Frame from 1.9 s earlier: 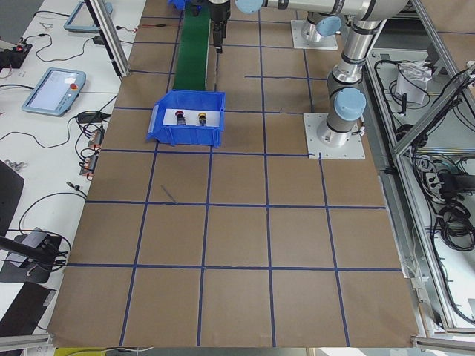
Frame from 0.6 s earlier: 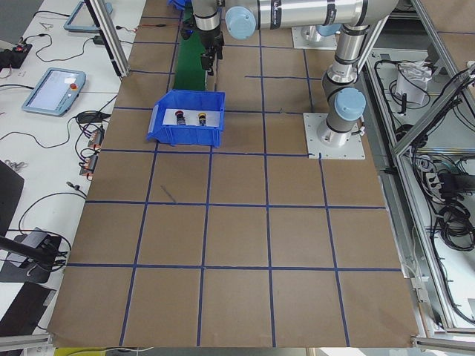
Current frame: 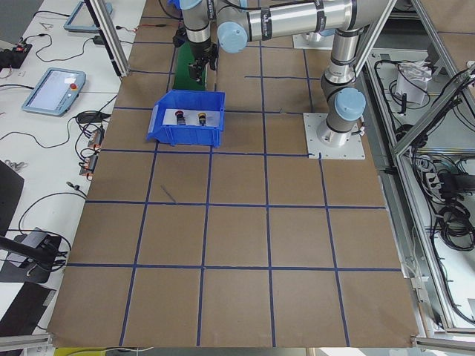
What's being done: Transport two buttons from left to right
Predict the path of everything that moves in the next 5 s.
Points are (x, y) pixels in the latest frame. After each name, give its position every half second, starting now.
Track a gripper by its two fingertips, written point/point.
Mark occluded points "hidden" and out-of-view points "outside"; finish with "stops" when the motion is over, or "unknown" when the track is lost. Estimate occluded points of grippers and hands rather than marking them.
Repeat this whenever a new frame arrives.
yellow push button: (202, 119) (202, 119) (202, 119) (202, 119) (202, 119) (202, 119) (199, 114) (195, 109) (191, 102) (191, 93) (191, 84)
robot's left gripper: (201, 84)/(213, 71) (191, 91)/(208, 80) (186, 103)/(205, 96) (188, 113)/(207, 107) (189, 121)/(207, 116) (196, 125)/(213, 119) (200, 126)/(213, 121) (196, 119)/(203, 117) (189, 104)/(194, 99) (190, 80)/(192, 75) (190, 78)/(192, 73)

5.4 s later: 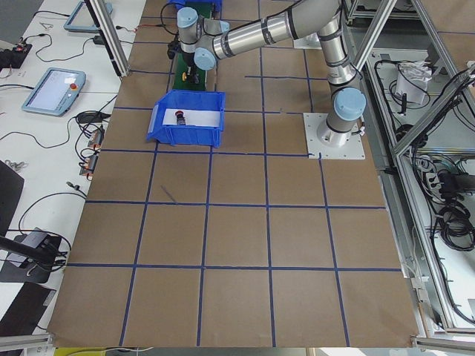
yellow push button: (191, 77) (192, 76) (192, 76) (192, 74) hidden hidden hidden hidden hidden (193, 63) hidden
red push button: (180, 118) (180, 118) (180, 118) (180, 118) (180, 118) (180, 118) (180, 118) (176, 113) (176, 94) (177, 73) (182, 75)
robot's left gripper: (193, 82)/(194, 77) (190, 81)/(194, 70) (183, 79)/(189, 65) (173, 97)/(187, 86) (170, 115)/(189, 108) (173, 126)/(191, 120) (175, 129)/(188, 124) (174, 121)/(182, 118) (172, 99)/(180, 95) (180, 83)/(184, 78) (188, 80)/(190, 75)

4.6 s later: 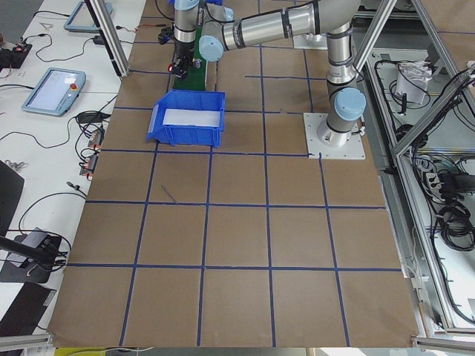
yellow push button: (193, 63) hidden hidden hidden (193, 56) (194, 54) (194, 53) (194, 51) (194, 50) stops
red push button: (177, 70) (182, 75) (187, 80) (187, 81) (187, 81) (187, 79) (188, 78) (188, 76) (189, 74) stops
robot's left gripper: (180, 81)/(185, 76) (189, 81)/(190, 76) (193, 87)/(193, 82) (195, 88)/(195, 81) (205, 70)/(206, 58) (222, 59)/(222, 47) (223, 65)/(223, 52) (222, 61)/(221, 47) (229, 56)/(228, 41) (230, 58)/(228, 43) (227, 62)/(224, 47)

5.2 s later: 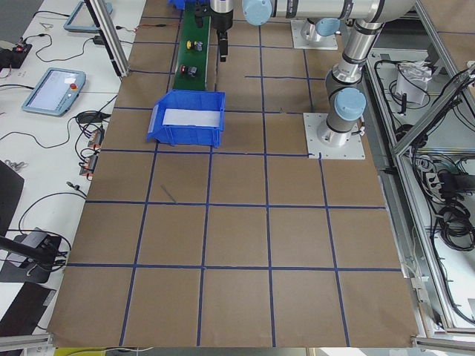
yellow push button: (194, 45) (194, 44) (195, 42) (195, 41) (195, 39) (195, 38) (196, 37) (196, 35) stops
red push button: (189, 70) (189, 68) (190, 67) (190, 65) (190, 64) (190, 62) (190, 60) (190, 59) (190, 57) stops
robot's right gripper: outside outside outside outside outside outside outside (198, 14)/(201, 5) (195, 35)/(197, 25) (197, 37)/(199, 27) (199, 37)/(200, 31)

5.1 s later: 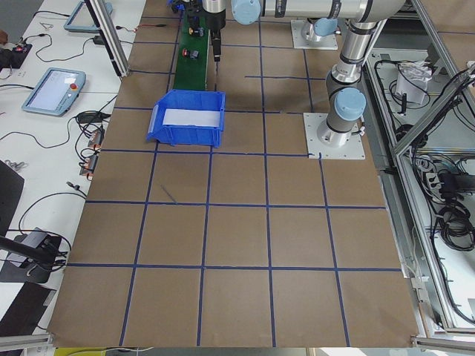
red push button: (191, 53) (191, 52) (191, 50) (191, 49) (191, 48) (192, 47) (192, 45) (192, 43) stops
robot's right gripper: (198, 37)/(200, 30) (192, 23)/(193, 20) outside outside outside outside outside outside outside outside (196, 22)/(195, 12)

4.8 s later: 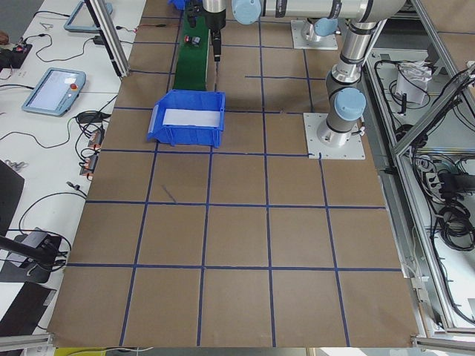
robot's right gripper: (197, 13)/(195, 4) (196, 35)/(196, 25) (196, 43)/(197, 33) (197, 42)/(197, 37) (189, 24)/(189, 20) outside outside outside outside outside outside

